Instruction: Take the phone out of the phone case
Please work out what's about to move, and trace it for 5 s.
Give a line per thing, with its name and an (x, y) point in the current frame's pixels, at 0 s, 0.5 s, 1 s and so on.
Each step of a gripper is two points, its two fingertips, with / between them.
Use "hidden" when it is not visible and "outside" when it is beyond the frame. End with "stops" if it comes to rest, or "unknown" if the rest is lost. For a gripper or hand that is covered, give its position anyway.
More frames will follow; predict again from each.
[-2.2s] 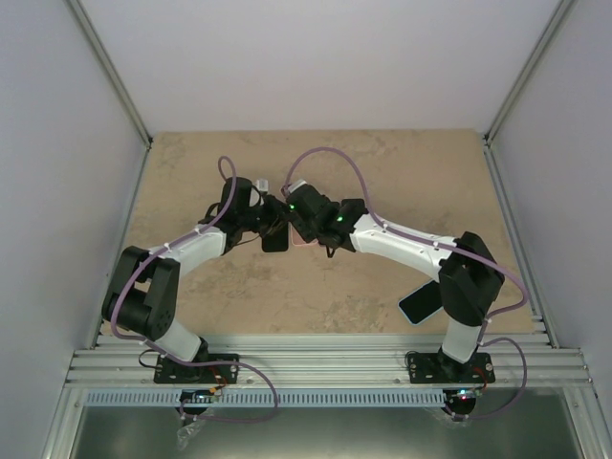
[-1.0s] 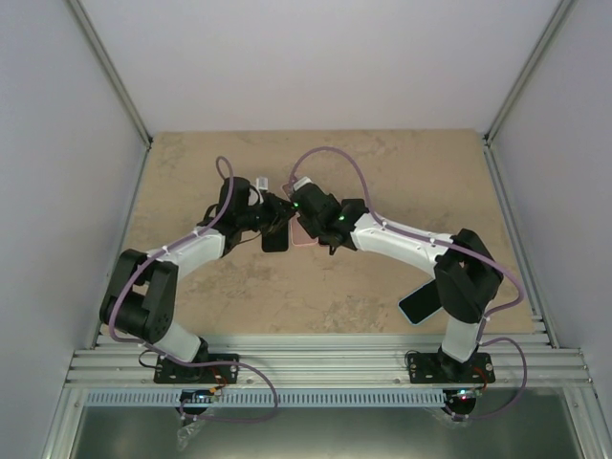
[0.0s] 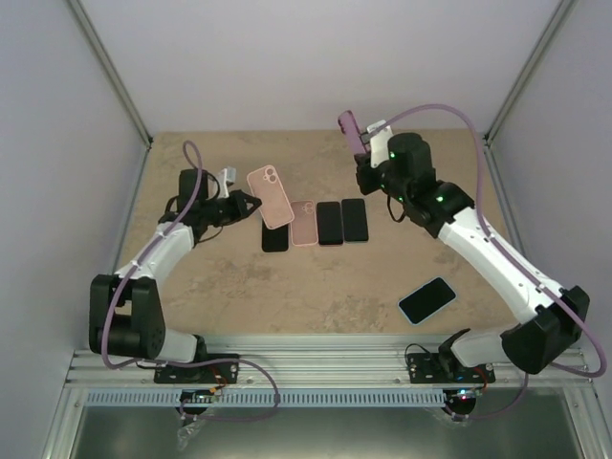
pink phone case: (271, 197) (254, 214) (242, 231) (238, 229) (245, 228) stops
purple phone with black screen: (353, 137) (361, 145) (364, 150) (364, 151) (364, 151) (364, 150) (359, 131) (335, 134) (334, 138) (332, 148) (327, 159)
robot's left gripper: (259, 203)/(260, 202) (234, 214)/(235, 214) (228, 231)/(229, 231) (227, 229)/(227, 229) (233, 228)/(234, 228) (223, 221)/(240, 215) (199, 154)/(228, 145) (235, 120)/(252, 114) (286, 146)/(294, 142) (299, 157)/(302, 155) (301, 157)/(301, 156)
robot's right gripper: (357, 157)/(359, 156) (369, 165)/(371, 164) (368, 171)/(370, 170) (368, 171)/(370, 170) (368, 171)/(370, 170) (367, 171)/(369, 170) (369, 148)/(372, 146) (350, 145)/(352, 143) (346, 143)/(347, 142) (343, 150)/(344, 149) (336, 160)/(337, 158)

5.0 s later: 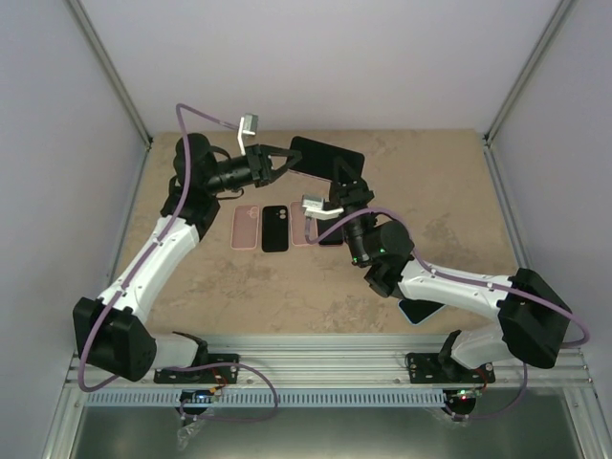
purple phone with black screen: (326, 160) (309, 159) (308, 187) (313, 224) (316, 233) (320, 236) (349, 210) (389, 202) (388, 213) (384, 218) (383, 218)
robot's left gripper: (301, 157)/(301, 156) (288, 152)/(288, 152) (283, 174)/(284, 175) (295, 211)/(296, 213) (301, 221)/(302, 222) (303, 218)/(303, 221) (299, 196)/(308, 215) (296, 192)/(308, 210) stops
robot's right gripper: (336, 160)/(337, 158) (329, 182)/(340, 158) (323, 210)/(336, 167) (327, 228)/(331, 198) (323, 238)/(323, 229) (323, 232)/(323, 231) (355, 209)/(356, 208) (394, 200)/(395, 200) (393, 211)/(394, 211) (389, 216)/(390, 217) (388, 216)/(388, 217)

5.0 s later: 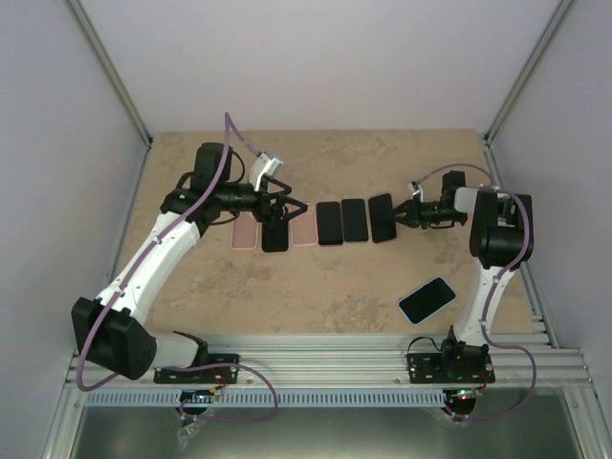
phone in light blue case: (427, 300) (427, 300) (427, 300) (427, 300) (427, 300) (427, 300) (427, 300) (427, 300) (427, 300) (423, 298) (409, 291)
robot's right gripper: (388, 216)/(388, 217) (386, 213)/(393, 220) (388, 211)/(397, 219) (395, 208)/(411, 207) (412, 255)/(431, 238) (430, 312)/(442, 287) (445, 317)/(452, 297) (438, 294)/(444, 284) (442, 296)/(445, 287) (445, 321)/(448, 315) (423, 286)/(427, 279)

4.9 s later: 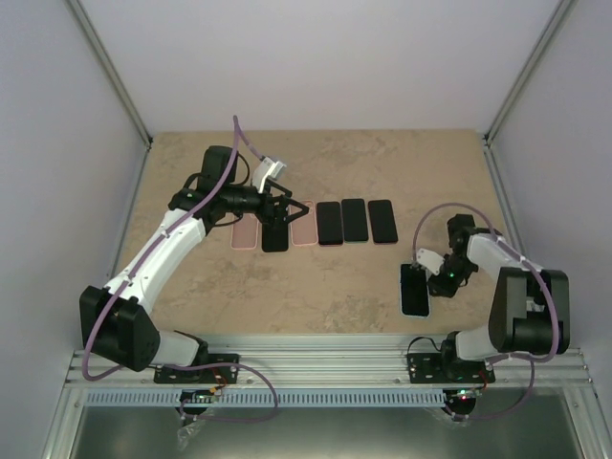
phone in light blue case: (414, 291) (395, 293) (395, 293) (395, 296) (395, 295) (397, 294) (394, 291) (383, 272) (350, 215) (327, 209) (322, 220)
robot's left gripper: (291, 195)/(308, 210) (290, 194)/(308, 210) (290, 193)/(307, 209) (289, 191)/(307, 206) (286, 191)/(305, 206) (286, 195)/(305, 210) (281, 193)/(301, 205) (279, 195)/(299, 204) (287, 203)/(300, 209) (301, 206)/(309, 209) (304, 206)/(306, 206)
robot's right gripper: (432, 294)/(435, 287) (403, 286)/(416, 261) (396, 302)/(407, 274) (390, 313)/(400, 284) (390, 309)/(402, 279) (392, 306)/(405, 276) (393, 311)/(405, 283) (385, 294)/(397, 268) (350, 228)/(365, 200) (326, 232)/(337, 201) (323, 231)/(334, 200)

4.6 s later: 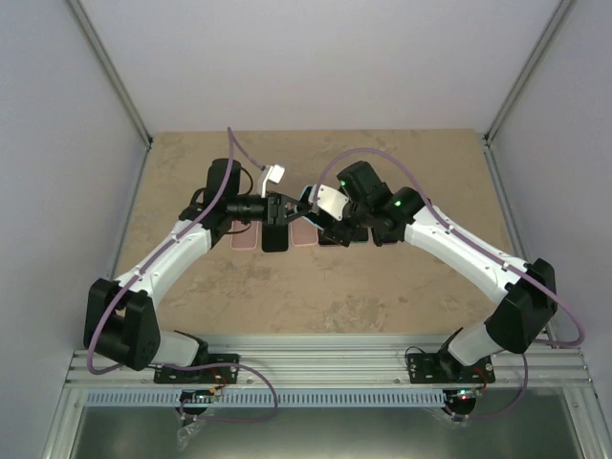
phone in light blue case: (322, 211) (322, 222) (322, 233) (323, 244) (329, 252) (333, 252) (337, 251) stops
robot's left gripper: (302, 207)/(309, 209) (304, 206)/(306, 206) (303, 223)/(304, 224) (305, 233)/(305, 234) (309, 238)/(310, 240) (306, 224)/(307, 233) (295, 226)/(296, 238) (302, 231)/(302, 242) (304, 235)/(304, 237) (305, 231)/(305, 237) (306, 236)/(305, 245)
robot's right gripper: (324, 232)/(335, 202) (323, 231)/(334, 200) (332, 242)/(342, 206) (331, 260)/(334, 239) (326, 254)/(327, 248) (330, 251)/(330, 249) (336, 251)/(336, 248) stops

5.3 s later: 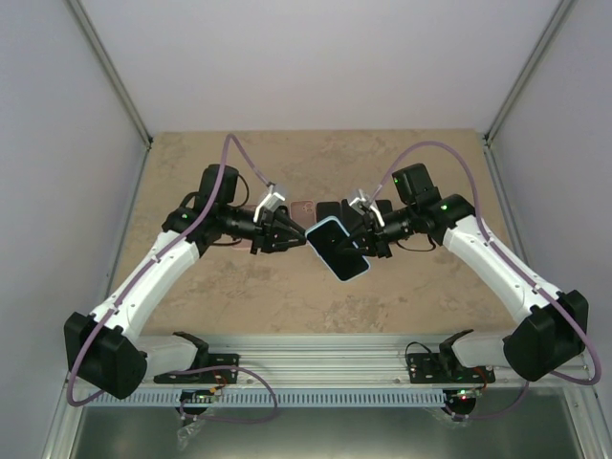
phone in light blue case: (338, 249) (339, 251) (343, 264) (342, 243) (342, 231) (345, 235) (348, 239) (347, 235) stops
robot's left gripper: (306, 235)/(306, 241) (308, 235)/(308, 236) (307, 241)/(307, 241) (308, 231)/(307, 242) (312, 208)/(314, 218) (314, 209)/(315, 213) (312, 211)/(312, 212) (314, 214)/(315, 221) (317, 212)/(316, 220) stops
robot's right gripper: (337, 249)/(336, 246) (339, 251)/(338, 248) (344, 264)/(342, 261) (343, 236)/(343, 233) (341, 230)/(341, 227) (344, 232)/(343, 230) (351, 248)/(349, 245) (348, 228)/(348, 225) (347, 231)/(347, 229) stops

